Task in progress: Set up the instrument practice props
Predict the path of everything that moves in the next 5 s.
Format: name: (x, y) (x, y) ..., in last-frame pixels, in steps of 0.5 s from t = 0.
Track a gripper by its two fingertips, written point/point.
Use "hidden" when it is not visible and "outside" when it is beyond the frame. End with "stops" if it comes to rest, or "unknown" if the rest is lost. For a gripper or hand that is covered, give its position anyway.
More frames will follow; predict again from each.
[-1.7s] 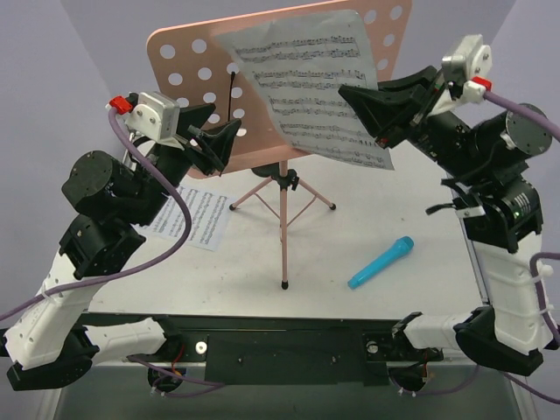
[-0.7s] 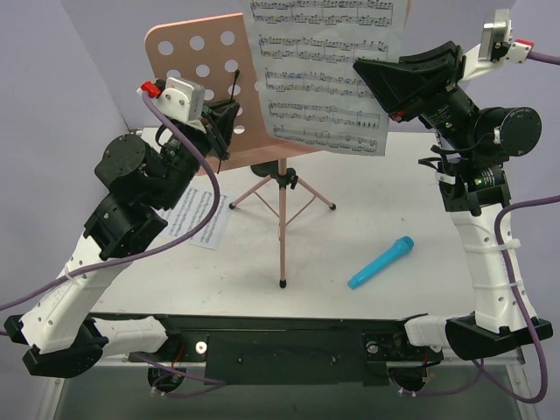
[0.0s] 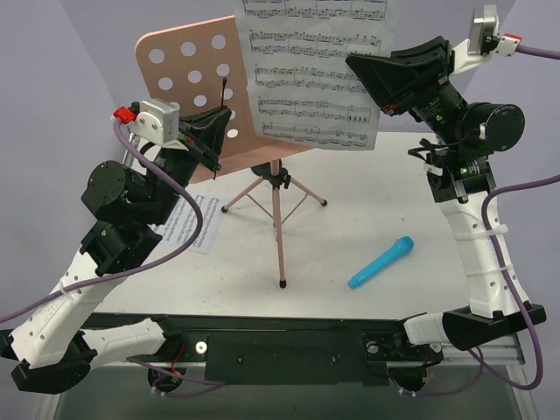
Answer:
sheet music page: (316, 64) (288, 70) (259, 77) (240, 80) (228, 80) (224, 77) (220, 76) (214, 82) (215, 81) (214, 80) (212, 84)
robot's left gripper: (228, 108)/(230, 109) (232, 110)/(234, 111) (232, 110)/(234, 111) (233, 110)/(234, 111) (232, 109)/(233, 110) (231, 109)/(232, 109) (230, 108)/(232, 109) (230, 108)/(232, 109) (213, 102)/(230, 110) (207, 103)/(226, 113) (174, 139)/(193, 152)
robot's right gripper: (348, 58)/(348, 58) (310, 76)/(310, 76) (286, 81)/(286, 81) (273, 79)/(273, 79) (262, 76)/(262, 76) (256, 74)/(256, 74) (255, 72)/(255, 72) (249, 78)/(249, 78) (249, 78)/(249, 78) (254, 91)/(259, 72) (305, 133)/(318, 109)

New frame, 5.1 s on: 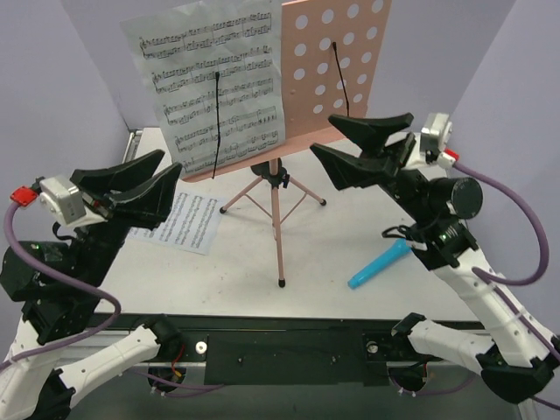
sheet music page: (178, 220) (178, 220) (178, 220) (178, 220) (178, 220) (179, 219) (182, 211) (182, 196) (189, 199) stops
robot's left gripper: (169, 148)/(188, 160) (176, 196)/(192, 201) (167, 216)/(182, 216) (178, 222)/(193, 220) (160, 221)/(171, 217) (162, 220)/(174, 216) (164, 220)/(174, 216) (163, 220)/(173, 216) (167, 210)/(174, 206) (186, 204)/(193, 201) (216, 201)/(223, 200)
robot's right gripper: (315, 142)/(328, 119) (279, 218)/(290, 206) (236, 277)/(247, 266) (219, 273)/(232, 265) (194, 250)/(213, 247) (202, 236)/(221, 240) (190, 228)/(207, 232) (186, 227)/(196, 230) (197, 257)/(210, 251) (261, 258)/(280, 246) (301, 224)/(320, 217)

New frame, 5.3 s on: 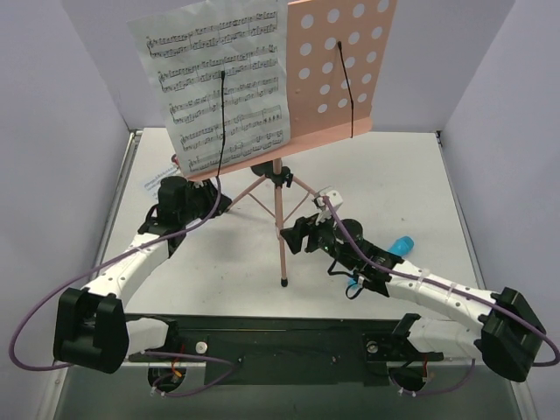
pink music stand: (272, 102) (272, 102) (286, 102) (300, 102) (313, 103) (318, 105) (323, 107) stops
sheet music page: (217, 85) (217, 85) (229, 82) (241, 79) (252, 79) (258, 81) (263, 83) stops
sheet music page: (185, 198) (185, 198) (191, 197) (197, 197) (202, 197) (203, 197) (205, 198) (202, 203) (197, 214) (194, 221) (191, 221)
robot's left gripper: (224, 201)/(231, 200) (227, 188)/(234, 187) (243, 183)/(250, 182) (254, 178)/(262, 177) (267, 183)/(274, 183) (241, 204)/(248, 202) (220, 192)/(225, 189) (211, 209)/(216, 206) (193, 236)/(198, 231) (165, 240)/(172, 232) (150, 250)/(160, 238)
robot's right gripper: (283, 230)/(298, 221) (275, 223)/(283, 219) (276, 221)/(278, 220) (281, 221)/(283, 221) (296, 225)/(298, 225) (299, 230)/(315, 225) (301, 247)/(320, 237) (301, 252)/(320, 242) (304, 253)/(323, 243) (299, 260)/(317, 248) (235, 278)/(251, 260)

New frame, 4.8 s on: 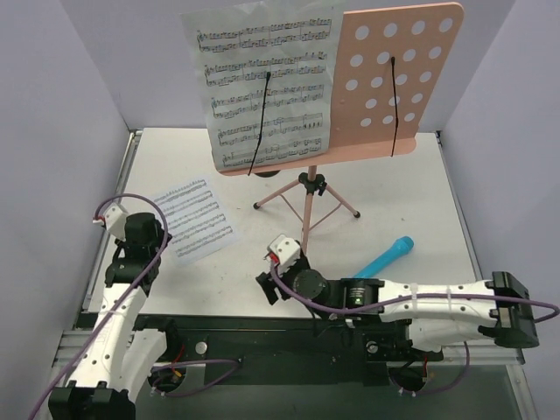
sheet music page: (266, 84) (266, 84) (266, 84) (266, 84) (266, 84) (266, 84) (273, 83) (277, 83) stops
sheet music page: (193, 221) (190, 220) (190, 221) (189, 221) (188, 220) (192, 216) (190, 214) (186, 213) stops
robot's left gripper: (151, 243)/(161, 231) (151, 255)/(160, 243) (155, 252)/(163, 240) (169, 251)/(176, 242) (173, 254)/(180, 245) (178, 248)/(185, 240) stops
robot's right gripper: (259, 277)/(275, 260) (214, 252)/(231, 240) (219, 231)/(237, 229) (216, 230)/(233, 228) (213, 233)/(230, 233) (211, 231)/(227, 233) (205, 224)/(218, 229) (200, 213)/(211, 220) (198, 214)/(207, 221) (197, 214)/(206, 220) (197, 211)/(205, 216)

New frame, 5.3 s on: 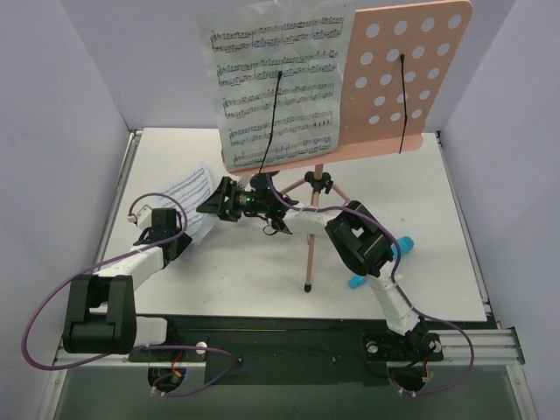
sheet music page: (185, 212) (189, 217) (197, 235) (213, 255) (282, 273) (313, 304) (310, 321) (311, 319) (311, 316) (315, 312) (310, 308)
robot's left gripper: (179, 249)/(186, 240) (180, 249)/(187, 241) (162, 229)/(181, 208) (152, 214)/(176, 199) (170, 182)/(196, 186) (213, 194)/(222, 231) (229, 211)/(232, 254) (285, 242)/(281, 285) (313, 268)/(309, 310) (319, 278)/(314, 318) (319, 303)/(319, 304)
robot's right gripper: (198, 210)/(206, 214) (207, 218)/(207, 218) (222, 236)/(222, 236) (241, 265)/(241, 265) (300, 275)/(300, 275) (338, 304)/(338, 304) (328, 312)/(328, 312) (333, 309)/(333, 309) (332, 307)/(332, 307) (335, 303)/(335, 303) (340, 299)/(340, 298)

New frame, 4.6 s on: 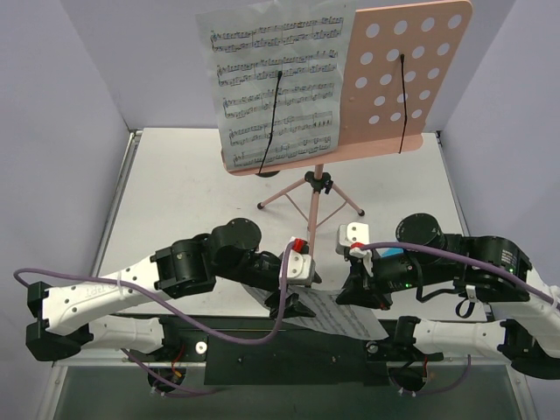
sheet music page: (316, 311) (308, 307) (310, 299) (312, 272) (311, 234) (312, 165) (327, 128) (325, 92) (331, 81) (316, 75) (318, 70)
robot's left gripper: (320, 282)/(316, 317) (319, 304)/(319, 304) (304, 297)/(304, 297) (295, 270)/(295, 270) (286, 236)/(286, 236) (289, 167)/(289, 167) (308, 129)/(308, 129) (294, 100)/(294, 100) (302, 80)/(302, 80) (293, 70)/(293, 70) (294, 64)/(294, 64)
robot's right gripper: (336, 302)/(336, 302) (343, 304)/(344, 288) (368, 297)/(373, 272) (352, 292)/(358, 268) (349, 267)/(359, 245) (387, 205)/(410, 192) (380, 173)/(406, 156) (364, 149)/(389, 129) (386, 124)/(409, 111) (384, 104)/(398, 96) (395, 95)/(396, 95)

